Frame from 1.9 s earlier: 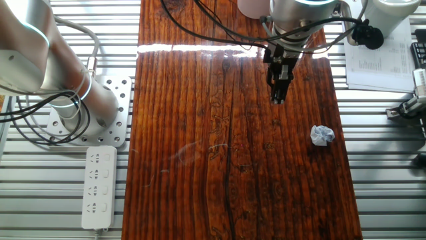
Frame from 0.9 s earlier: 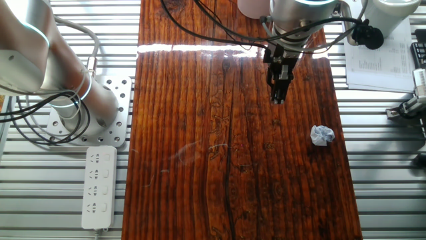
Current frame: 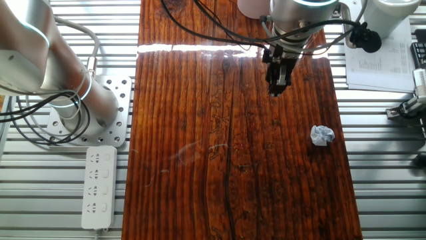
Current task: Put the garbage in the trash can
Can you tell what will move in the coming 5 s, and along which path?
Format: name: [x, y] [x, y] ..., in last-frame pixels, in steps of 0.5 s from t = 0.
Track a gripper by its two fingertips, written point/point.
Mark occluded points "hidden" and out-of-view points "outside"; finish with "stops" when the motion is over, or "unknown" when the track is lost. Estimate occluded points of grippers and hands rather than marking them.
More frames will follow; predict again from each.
gripper: [272, 75]/[272, 93] [272, 83]/[272, 86] [272, 85]/[272, 85] [272, 85]/[272, 85] [272, 85]/[272, 85] [272, 85]/[272, 85] [272, 85]/[272, 85] [272, 85]/[272, 85] [274, 88]/[274, 88] [293, 100]/[293, 100] [308, 108]/[308, 108]

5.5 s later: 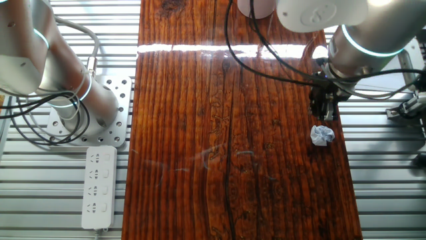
gripper: [312, 113]/[312, 113] [314, 112]/[314, 112] [315, 111]/[315, 111] [315, 111]/[315, 111] [318, 119]/[319, 124] [325, 123]/[328, 140] [326, 121]/[331, 148] [325, 124]/[330, 150] [324, 125]/[329, 151] [322, 125]/[327, 151] [323, 129]/[326, 149]

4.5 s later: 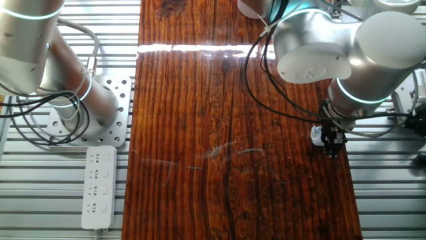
crumpled white paper ball: [322, 135] [321, 136] [320, 136] [322, 132] [322, 128] [320, 125] [319, 123] [318, 119] [317, 116] stops
gripper: [322, 125]/[327, 151] [323, 129]/[326, 149] [323, 133]/[325, 144] [325, 132]/[326, 141] [326, 127]/[328, 135] [322, 126]/[326, 135] [319, 120]/[325, 130] [318, 115]/[328, 134] [322, 111]/[330, 130] [323, 110]/[330, 130] [317, 105]/[327, 131]

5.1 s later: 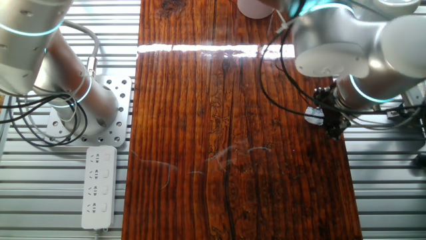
crumpled white paper ball: [316, 116] [315, 116] [315, 116] [315, 115] [316, 109] [314, 100] [310, 87] [307, 79] [306, 76] [296, 49] [287, 30]
gripper: [316, 109]/[327, 134] [311, 109]/[322, 134] [313, 112]/[320, 131] [316, 117]/[319, 125] [317, 111]/[321, 119] [315, 93]/[318, 102] [308, 80]/[311, 89] [309, 80]/[311, 89] [307, 72]/[310, 81] [298, 46]/[300, 55] [286, 29]/[287, 38]

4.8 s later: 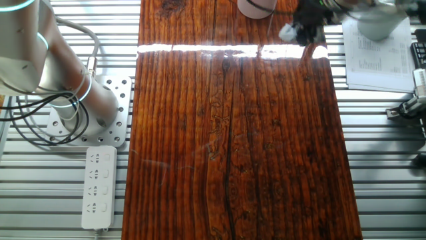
crumpled white paper ball: [290, 33] [285, 24] [284, 13] [282, 4] hidden hidden hidden hidden hidden hidden hidden
gripper: [290, 33]/[292, 42] [287, 28]/[288, 37] [284, 21]/[287, 30] outside/[283, 8] outside outside outside outside outside stops

